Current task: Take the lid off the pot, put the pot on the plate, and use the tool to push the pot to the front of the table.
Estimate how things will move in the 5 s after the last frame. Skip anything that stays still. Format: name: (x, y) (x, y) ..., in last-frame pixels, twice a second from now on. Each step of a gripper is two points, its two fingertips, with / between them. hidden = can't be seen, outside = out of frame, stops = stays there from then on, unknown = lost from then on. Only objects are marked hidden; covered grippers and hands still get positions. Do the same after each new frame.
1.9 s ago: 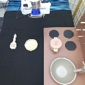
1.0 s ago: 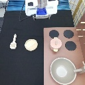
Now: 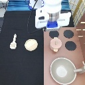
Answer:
pink pot lid: (56, 43) (56, 43) (56, 43) (56, 43) (56, 43) (55, 43) (58, 39) (57, 35) (55, 32) (54, 32) (54, 33)
red toy food ball: hidden hidden hidden hidden hidden hidden (53, 44) (55, 43) stops
gripper: (45, 31)/(57, 30) (50, 40)/(61, 39) (51, 42)/(61, 41) (51, 44)/(60, 43) (52, 44)/(58, 43) (55, 44)/(56, 44) (58, 41)/(59, 40) (58, 33)/(59, 33) (55, 31)/(56, 31) (53, 31)/(54, 31) (53, 31)/(54, 31)

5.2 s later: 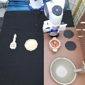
red toy food ball: (55, 43) (55, 43) (55, 43) (55, 43) (55, 43) (55, 43) (55, 43) (55, 43) (55, 43) (56, 43) (57, 44)
gripper: (53, 32)/(54, 32) (53, 33)/(55, 32) (51, 29)/(58, 28) (50, 29)/(60, 28) (48, 30)/(59, 29) (45, 35)/(56, 35) (45, 42)/(55, 42) (45, 44)/(54, 44) (46, 44)/(53, 44) (48, 44)/(51, 44) (50, 44)/(51, 44)

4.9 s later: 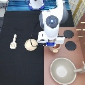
pink pot with cream handles: (55, 45) (55, 44) (51, 42) (44, 41) (36, 41) (30, 41) (30, 41) (30, 42) stops
red toy food ball: (56, 44) (57, 43) (53, 41) (46, 40) (38, 40) (32, 40) (31, 41) (32, 42) (32, 43) (32, 42) (32, 41)
red toy food ball: (56, 46) (55, 45) (51, 43) (44, 42) (35, 42) (29, 42) (29, 42) (30, 44) (30, 44) (30, 44) (29, 44)
gripper: (49, 44)/(51, 44) (48, 42)/(50, 42) (44, 40)/(46, 40) (37, 39)/(39, 39) (28, 39)/(30, 39) (23, 39)/(25, 39) (23, 40)/(25, 40) (25, 43)/(26, 43) (25, 42)/(26, 42) (23, 41)/(27, 41) (15, 37)/(24, 37)

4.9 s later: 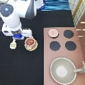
cream slotted spatula: (14, 42) (14, 42) (14, 42) (14, 42) (14, 42) (14, 42) (14, 42) (14, 42) (13, 40) (13, 33) (16, 30)
gripper: (16, 38)/(25, 38) (9, 35)/(19, 35) (3, 33)/(13, 33) (3, 35)/(12, 35) (7, 38)/(15, 38) (10, 40)/(18, 40) (11, 40)/(17, 40) (13, 40)/(15, 40) (13, 37)/(14, 37) (13, 30)/(15, 30) (15, 28)/(17, 28)

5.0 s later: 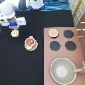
pink pot with cream handles: (30, 43) (30, 43) (30, 43) (30, 43) (30, 43) (30, 45) (30, 50) (29, 56) (28, 61) (27, 67) (26, 72)
cream plate: (31, 45) (31, 45) (31, 45) (31, 45) (31, 45) (31, 46) (31, 51) (30, 56) (29, 61) (29, 66) (28, 71)
cream slotted spatula: (16, 30) (20, 27) (28, 25) (31, 25) (32, 28) (31, 34) (31, 38) (30, 43) (29, 48) (28, 52) (27, 57)
red toy food ball: (32, 41) (32, 41) (32, 41) (32, 41) (32, 42) (32, 43) (31, 48) (31, 53) (30, 59) (29, 64) (28, 69)
red toy food ball: (29, 44) (29, 44) (29, 44) (29, 44) (29, 44) (29, 46) (29, 51) (28, 56) (26, 62) (25, 68) (24, 73)
gripper: (15, 28)/(17, 28) (20, 25)/(22, 25) (27, 23)/(29, 22) (31, 22)/(33, 22) (31, 26)/(33, 26) (30, 32)/(32, 32) (30, 36)/(32, 36) (29, 40)/(31, 40) (28, 44)/(30, 44) (27, 48)/(29, 48) (27, 53)/(29, 53)

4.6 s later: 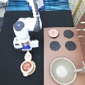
pink pot with cream handles: (27, 68) (26, 72) (25, 77) (25, 80) (24, 81) stops
cream plate: (29, 67) (28, 72) (27, 76) (27, 78) (26, 79) stops
cream slotted spatula: (28, 53) (27, 57) (26, 62) (26, 64) (26, 62) (26, 57) (27, 53) (27, 49) (28, 47) (29, 45) (29, 46)
red toy food ball: (29, 65) (28, 69) (27, 74) (27, 77) (26, 78) stops
red toy food ball: (25, 69) (24, 74) (23, 79) (23, 82) (23, 83) (23, 82) stops
gripper: (27, 49)/(29, 49) (27, 54)/(29, 54) (26, 58)/(28, 58) (25, 61)/(27, 61) (24, 58)/(27, 58) (24, 53)/(26, 53) (24, 48)/(26, 48) (25, 45)/(27, 44) (27, 43)/(29, 43) (28, 42)/(30, 41) (24, 41)/(29, 41)

